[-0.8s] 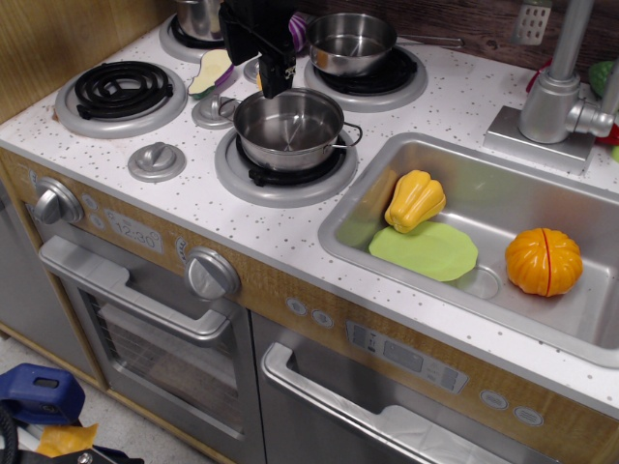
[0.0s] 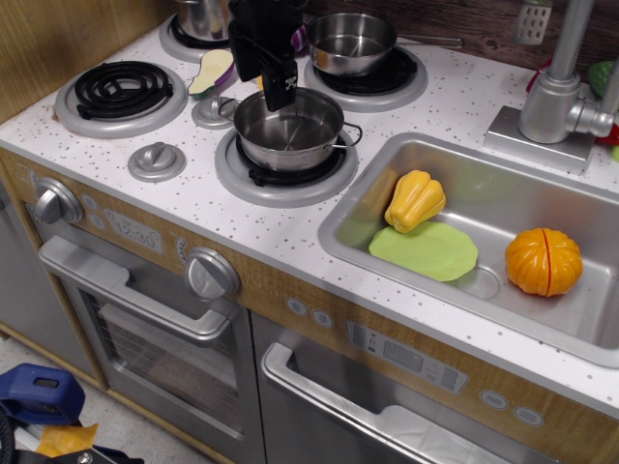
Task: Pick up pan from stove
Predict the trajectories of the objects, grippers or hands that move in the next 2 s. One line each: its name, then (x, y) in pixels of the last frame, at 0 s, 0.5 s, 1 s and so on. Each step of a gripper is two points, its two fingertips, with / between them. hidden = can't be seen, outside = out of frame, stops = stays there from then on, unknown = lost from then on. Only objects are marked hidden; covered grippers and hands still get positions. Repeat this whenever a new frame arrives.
steel pan with two loop handles: (288, 130) (286, 127) (282, 123) (285, 116) (290, 90)
black robot gripper: (245, 80)/(275, 109) (247, 90)/(268, 110) (250, 98)/(257, 105) (253, 87)/(261, 95) (257, 56)/(265, 63)

